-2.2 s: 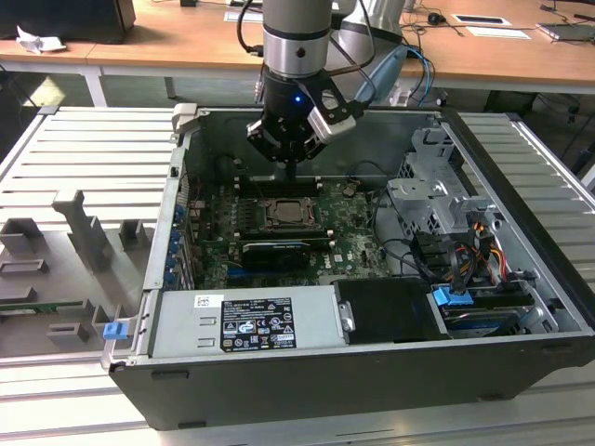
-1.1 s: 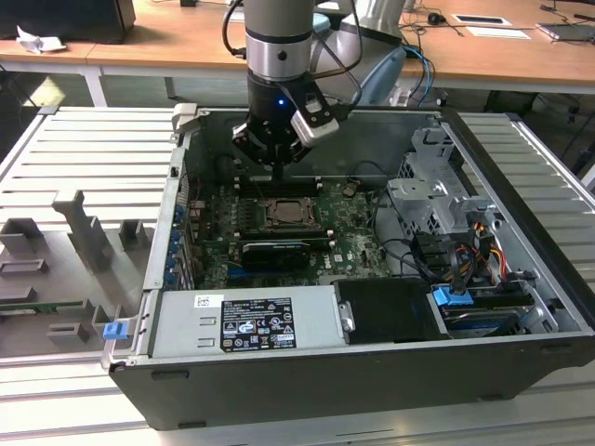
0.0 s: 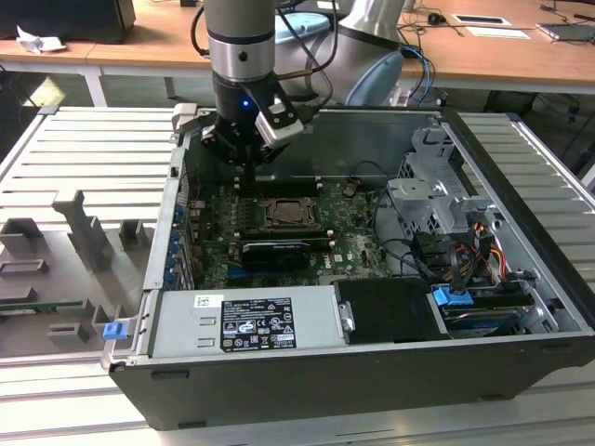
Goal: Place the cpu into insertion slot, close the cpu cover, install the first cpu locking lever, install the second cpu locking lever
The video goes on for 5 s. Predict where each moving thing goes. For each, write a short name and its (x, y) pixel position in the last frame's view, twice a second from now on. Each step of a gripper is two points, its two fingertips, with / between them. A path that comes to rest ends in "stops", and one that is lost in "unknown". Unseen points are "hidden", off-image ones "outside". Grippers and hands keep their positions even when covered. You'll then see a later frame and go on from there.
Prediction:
silver CPU locking lever: (258, 190) (258, 190) (258, 190) (258, 190) (258, 190) (258, 190) (258, 190) (261, 190) (267, 190) (274, 190) (280, 190)
gripper: (251, 187)/(250, 187) (245, 187)/(244, 187) (242, 187)/(242, 187) (241, 185)/(241, 185) (241, 183)/(240, 183) (241, 181)/(240, 181) (243, 180)/(242, 180) (244, 181)/(244, 181) (246, 181)/(245, 181) (256, 181)/(256, 181) (262, 182)/(262, 182)

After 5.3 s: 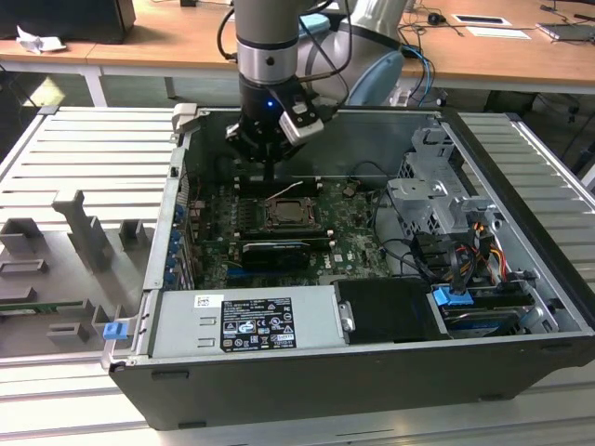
gripper: (268, 182)/(267, 182) (276, 183)/(275, 183) (280, 180)/(280, 180) (282, 184)/(281, 184) (282, 185)/(282, 185) (285, 187)/(284, 187) (287, 188)/(287, 188) (291, 191)/(290, 191) (294, 193)/(294, 193) stops

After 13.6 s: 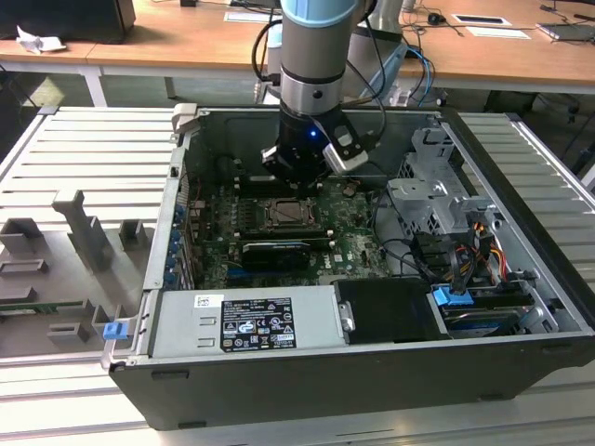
gripper: (300, 199)/(300, 199) (301, 198)/(300, 198) (302, 204)/(301, 204) (304, 214)/(303, 214) (301, 216)/(301, 216) (296, 218)/(295, 218) (285, 221)/(285, 221) (284, 224)/(283, 224) (283, 225)/(283, 225) (280, 226)/(280, 226) (274, 229)/(274, 229)

